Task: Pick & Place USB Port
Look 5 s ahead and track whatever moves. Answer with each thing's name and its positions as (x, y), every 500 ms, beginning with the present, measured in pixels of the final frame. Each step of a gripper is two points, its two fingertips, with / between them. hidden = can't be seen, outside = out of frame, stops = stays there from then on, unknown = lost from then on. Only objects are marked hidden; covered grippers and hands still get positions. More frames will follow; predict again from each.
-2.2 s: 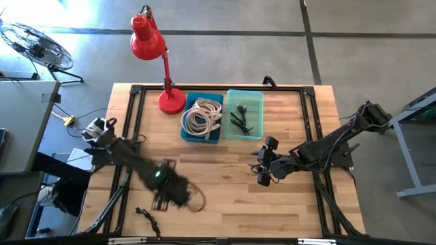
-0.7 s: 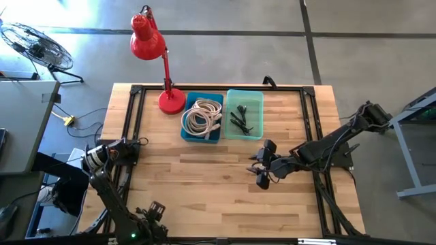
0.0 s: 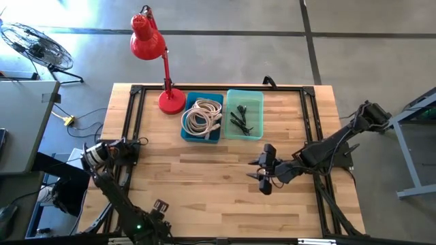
black USB cable: hidden hidden hidden (239, 137) (245, 150) (245, 153) (243, 156) (242, 160) (241, 154) (241, 132) (244, 116)
robot's left gripper: (158, 218)/(154, 225) (176, 201)/(175, 202) (213, 153)/(212, 154) (234, 131)/(233, 133) (246, 147)/(245, 148) (245, 150)/(244, 152) (244, 151)/(243, 152) (243, 151)/(241, 154) (232, 147)/(225, 154) (211, 153)/(205, 159) (198, 135)/(193, 142)
robot's right gripper: (247, 174)/(248, 165) (247, 174)/(248, 164) (247, 171)/(249, 161) (251, 151)/(256, 141) (249, 152)/(253, 141) (246, 164)/(246, 152) (241, 163)/(242, 152) (241, 158)/(241, 155) (245, 150)/(245, 147) (243, 128)/(244, 125) (243, 108)/(244, 105)

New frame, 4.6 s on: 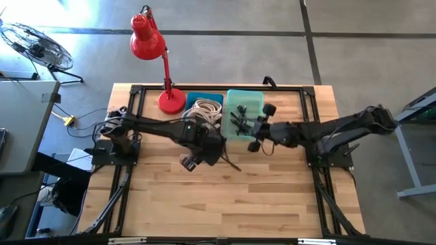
black USB cable: (241, 127) (245, 114) (243, 114) stops
robot's left gripper: (210, 150)/(203, 157) (196, 136)/(191, 143) (191, 137)/(186, 144) (184, 138)/(179, 145) (169, 129)/(164, 136) (164, 136)/(162, 143) (174, 135)/(173, 144) (172, 130)/(172, 134) (166, 130)/(166, 130) (170, 149)/(170, 149) (172, 153)/(172, 153)
robot's right gripper: (242, 123)/(243, 121) (244, 107)/(245, 105) (247, 113)/(248, 111) (239, 113)/(244, 105) (234, 129)/(237, 119) (243, 139)/(245, 129) (264, 135)/(265, 125) (283, 131)/(283, 130) (287, 135)/(287, 135) (275, 144)/(275, 144) (273, 147)/(273, 147)

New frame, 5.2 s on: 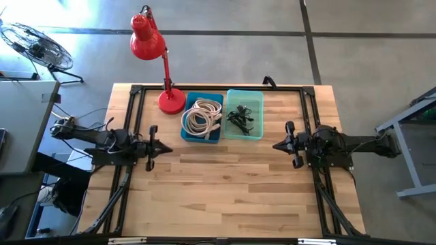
robot's left gripper: (173, 152)/(173, 152) (174, 146)/(174, 146) (174, 148)/(174, 148) (174, 147)/(174, 147) (175, 141)/(175, 141) (175, 141)/(175, 141) (175, 134)/(175, 134) stops
robot's right gripper: (273, 147)/(273, 147) (272, 145)/(272, 145) (272, 142)/(272, 142) (271, 139)/(271, 139) (272, 136)/(272, 136) stops

